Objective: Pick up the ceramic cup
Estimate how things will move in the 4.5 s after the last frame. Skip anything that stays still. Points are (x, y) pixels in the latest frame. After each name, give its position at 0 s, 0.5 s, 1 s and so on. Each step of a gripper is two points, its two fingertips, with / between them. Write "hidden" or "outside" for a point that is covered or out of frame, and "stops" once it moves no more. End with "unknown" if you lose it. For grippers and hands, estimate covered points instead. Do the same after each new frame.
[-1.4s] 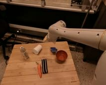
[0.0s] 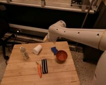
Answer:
robot's right gripper: (53, 44)/(43, 42) (53, 44)/(43, 42) (53, 41)/(43, 40) (44, 39)/(34, 39) (42, 44)/(32, 43) (41, 46)/(33, 45) (41, 49)/(33, 47) (41, 51)/(34, 49) (40, 51)/(34, 50) (37, 50)/(36, 50)

